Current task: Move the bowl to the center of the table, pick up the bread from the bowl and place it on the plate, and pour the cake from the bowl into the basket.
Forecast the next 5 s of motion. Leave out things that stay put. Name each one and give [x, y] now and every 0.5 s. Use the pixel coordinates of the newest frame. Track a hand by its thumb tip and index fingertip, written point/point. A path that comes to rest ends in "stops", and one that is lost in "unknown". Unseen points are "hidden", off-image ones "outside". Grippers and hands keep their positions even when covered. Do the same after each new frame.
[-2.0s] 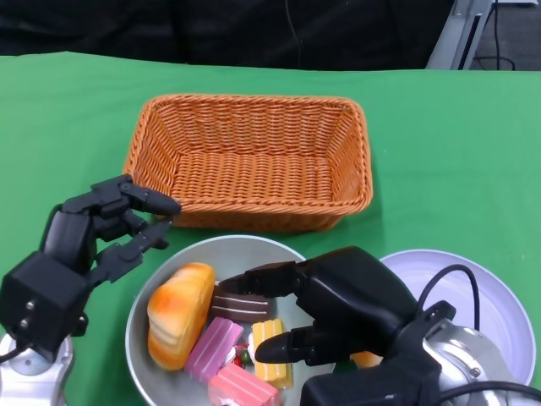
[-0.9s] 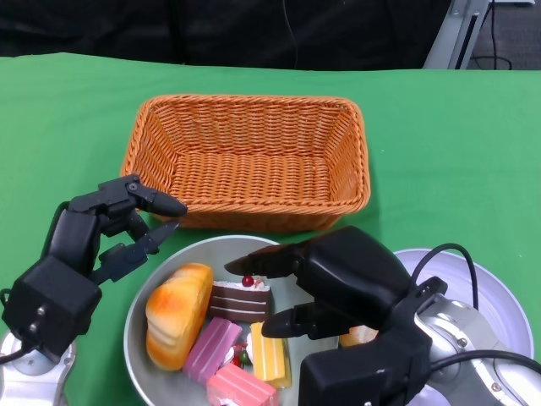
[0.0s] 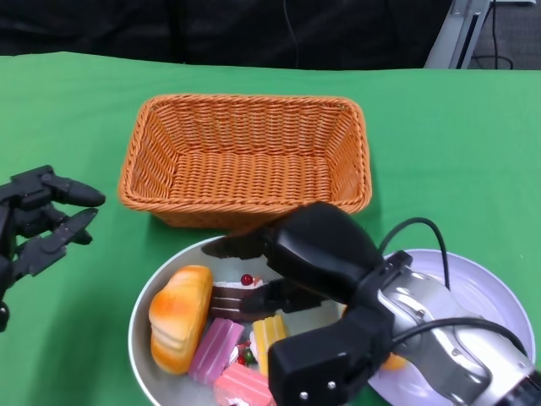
golden croissant-shaped bread: [180, 319] [180, 325] [180, 330] [180, 333] [180, 333] [180, 333] [180, 333] [180, 334] [179, 336] stops
chocolate cake slice: [239, 300] [234, 299] [229, 297] [227, 297] [227, 297] [227, 297] [227, 297] [227, 297] hidden hidden hidden
yellow cake slice: [270, 345] [272, 337] [274, 329] stops
salmon-pink cake slice: [248, 391] hidden hidden hidden [274, 376] stops
left robot hand: [97, 210]/[105, 200] [78, 210]/[85, 199] [58, 211]/[65, 199] [53, 219]/[59, 207] [56, 223]/[62, 211] [58, 226]/[63, 214] [66, 227]/[69, 214] [72, 228]/[76, 214] [70, 227]/[74, 214] [70, 224]/[74, 211] [67, 220]/[72, 207]
right robot hand: [240, 305]/[202, 249] [223, 307]/[184, 255] [206, 308]/[166, 261] [205, 310]/[161, 262] [225, 316]/[174, 263] [222, 329]/[166, 278] [213, 341]/[151, 292] [209, 355]/[145, 309] [212, 367]/[145, 323] [210, 368]/[138, 326] [206, 363]/[134, 326]

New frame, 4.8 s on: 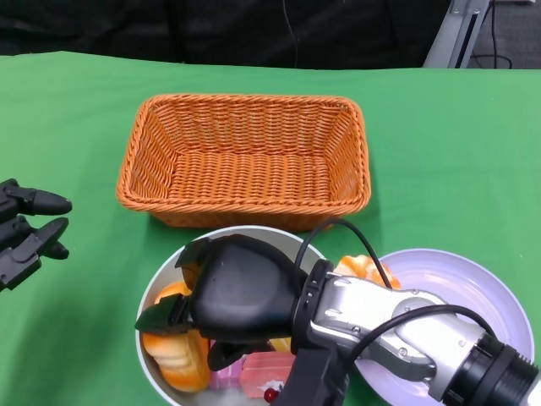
golden croissant-shaped bread: [177, 336] [175, 335] [174, 334] [174, 331] [176, 328] [177, 324] [178, 319] [179, 311] [181, 304] [194, 289] [218, 259]
left robot hand: [68, 219]/[72, 206] [67, 222]/[71, 209] [67, 226]/[71, 213] [67, 228]/[72, 215] stops
right robot hand: [210, 365]/[135, 327] [201, 359]/[133, 325] [195, 353]/[132, 323] [194, 349]/[135, 319] [195, 342]/[138, 313] [196, 333]/[142, 302] [198, 324]/[145, 290] [199, 314]/[149, 274] [201, 303]/[154, 258] [216, 282]/[172, 238] [240, 258]/[208, 210]

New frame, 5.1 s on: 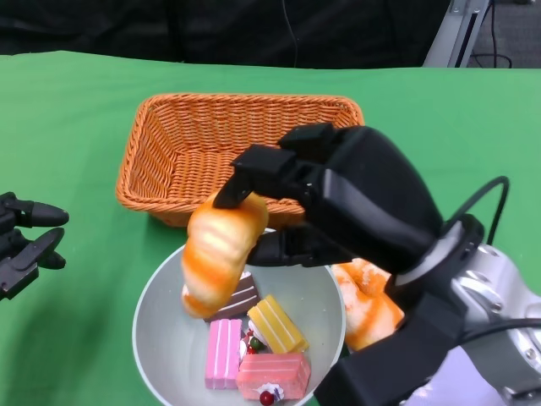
golden croissant-shaped bread: [223, 253] [300, 233] [420, 241] [464, 279] [458, 319] [452, 360] [446, 359] [440, 347] [438, 335] [438, 325] [438, 317]
left robot hand: [63, 229]/[68, 217] [64, 228]/[68, 216] [59, 227]/[64, 214] [50, 222]/[55, 208] [47, 219]/[52, 205] [44, 215]/[48, 202] [42, 215]/[46, 201] [41, 214]/[45, 201] [42, 215]/[47, 202] [44, 218]/[48, 205] [44, 220]/[49, 207]
right robot hand: [245, 253]/[216, 204] [330, 246]/[302, 190] [449, 261]/[411, 205] [495, 308]/[455, 252] [486, 340]/[447, 289] [478, 371]/[439, 326] [471, 357]/[437, 314] [465, 336]/[434, 295] [461, 333]/[434, 287] [458, 339]/[440, 281] [449, 332]/[438, 261]

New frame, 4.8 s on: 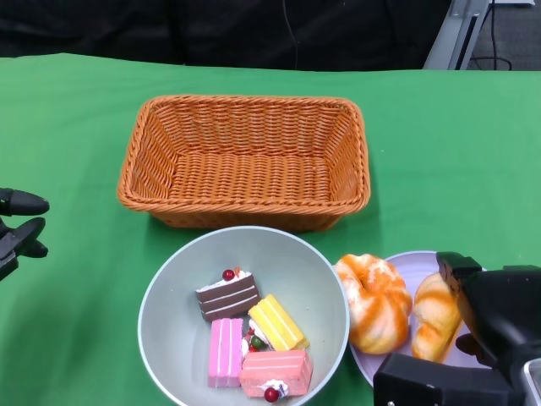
golden croissant-shaped bread: [438, 320] [437, 312] [436, 304] stops
left robot hand: [45, 219]/[49, 206] [44, 220]/[48, 208] [42, 221]/[47, 209] [47, 226]/[53, 212] [53, 263]/[85, 223] [66, 338]/[152, 244] [97, 349]/[164, 289] [127, 379]/[182, 344] [131, 402]/[184, 385] [152, 404]/[204, 393] [167, 404]/[215, 397]
right robot hand: [456, 343]/[443, 277] [438, 316]/[432, 237] [419, 290]/[421, 197] [427, 247]/[425, 157] [440, 230]/[435, 148] [442, 231]/[436, 153] [439, 227]/[436, 152] [434, 231]/[431, 158] [432, 233]/[430, 160] [427, 236]/[425, 160] [425, 237]/[422, 160]

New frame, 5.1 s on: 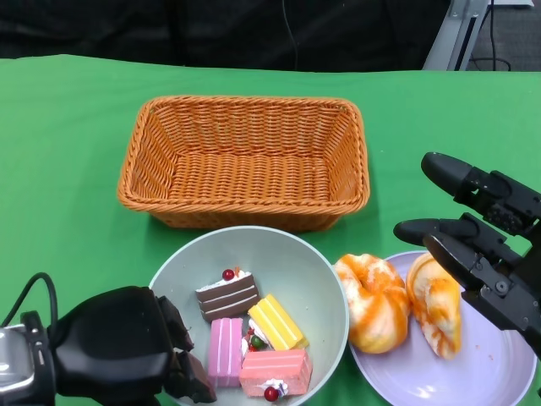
pale grey-green bowl: [243, 320] [243, 320] [241, 318] [235, 315] [222, 322] [205, 278] [189, 183] [237, 121] [310, 126] [365, 140] [380, 116]
chocolate cake slice: [227, 297] [227, 297] [228, 294] [224, 292] [203, 307] [188, 262] [176, 174] [220, 119] [288, 133] [339, 150] hidden
yellow cake slice: [276, 326] [276, 326] [276, 324] [273, 319] [249, 333] [240, 286] [234, 191] [278, 131] [339, 139] hidden hidden
purple-pink cake slice: [227, 353] [227, 353] [226, 350] [222, 347] [201, 358] [184, 314] [180, 226] [227, 165] hidden hidden hidden
salmon-pink cake slice: [276, 375] [276, 375] [274, 371] [270, 365] [249, 370] [239, 325] [237, 230] [282, 162] hidden hidden hidden
left robot hand: [169, 404]/[215, 398] [182, 404]/[232, 392] [186, 404]/[217, 397] [179, 404]/[204, 393] [156, 402]/[183, 375] [139, 366]/[160, 335] [143, 284]/[155, 255] [194, 223]/[200, 178] [272, 210]/[276, 156] [332, 206]/[340, 147] [364, 173]/[355, 103]
right robot hand: [425, 237]/[423, 160] [421, 241]/[418, 162] [418, 243]/[415, 164] [414, 244]/[410, 166] [413, 244]/[409, 165] [391, 258]/[381, 183] [362, 287]/[346, 219] [353, 303]/[323, 262] [354, 313]/[321, 287] [360, 329]/[327, 315] [363, 337]/[333, 331]

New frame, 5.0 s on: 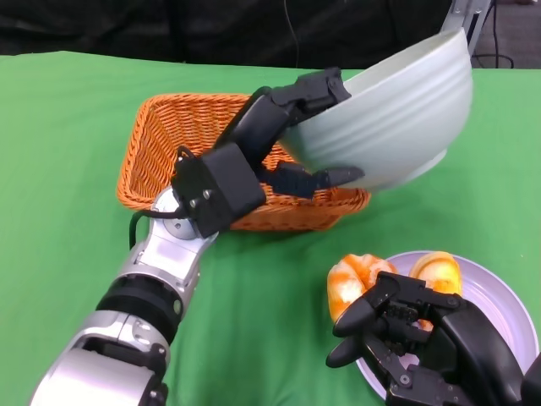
pale grey-green bowl: [380, 116] [382, 85] [364, 66] [343, 63] [338, 61] [336, 50] [333, 35] [316, 35] [282, 75] [239, 131] [211, 230]
left robot hand: [364, 173]/[355, 103] [371, 131]/[338, 65] [355, 83]/[313, 33] [323, 52]/[281, 32] [307, 31]/[265, 44] [305, 30]/[257, 30] [306, 33]/[252, 8] [280, 78]/[254, 3] [231, 153]/[232, 74] [179, 222]/[188, 183] [138, 310]/[155, 282]
right robot hand: [363, 337]/[333, 331] [361, 343]/[333, 338] [362, 347]/[334, 340] [362, 350]/[336, 343] [363, 350]/[336, 343] [363, 349]/[337, 342] [363, 347]/[338, 341] [363, 343]/[339, 337] [364, 335]/[339, 329] [363, 326]/[338, 320] [363, 322]/[342, 317]

